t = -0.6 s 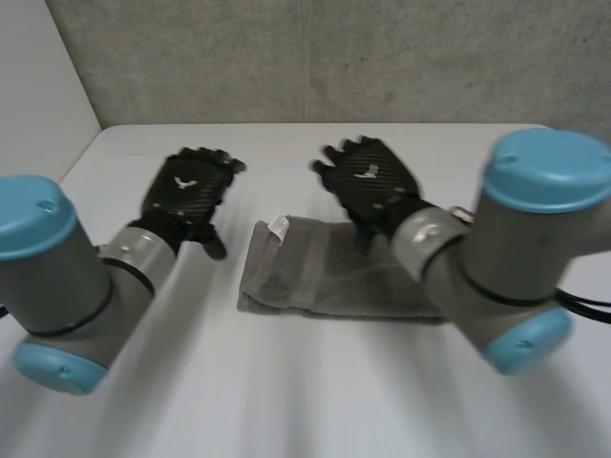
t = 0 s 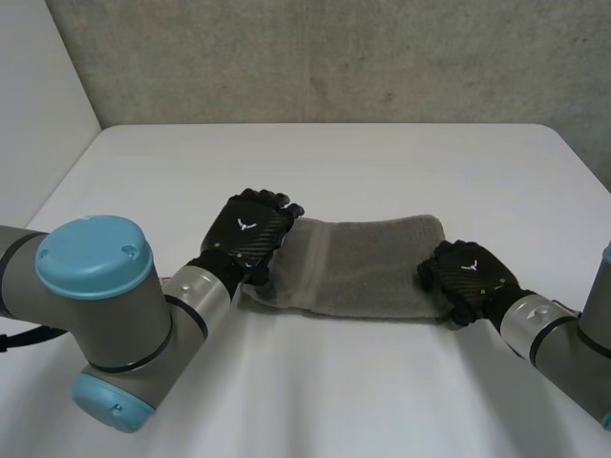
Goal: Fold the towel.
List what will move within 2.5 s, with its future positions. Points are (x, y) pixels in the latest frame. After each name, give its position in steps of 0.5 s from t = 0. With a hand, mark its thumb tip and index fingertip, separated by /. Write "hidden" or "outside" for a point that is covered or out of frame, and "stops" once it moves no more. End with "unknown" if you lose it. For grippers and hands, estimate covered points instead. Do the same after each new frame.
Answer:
gray towel: (346, 269) (392, 281) (374, 284) (355, 288) (347, 289) (347, 289)
left hand: (267, 293)/(301, 211) (245, 275)/(271, 187) (274, 280)/(296, 191) (303, 285)/(320, 196) (301, 296)/(317, 207) (238, 225)/(243, 125)
right hand: (447, 319)/(423, 278) (504, 292)/(484, 257) (465, 297)/(440, 242) (425, 302)/(396, 227) (407, 312)/(376, 231) (443, 221)/(430, 123)

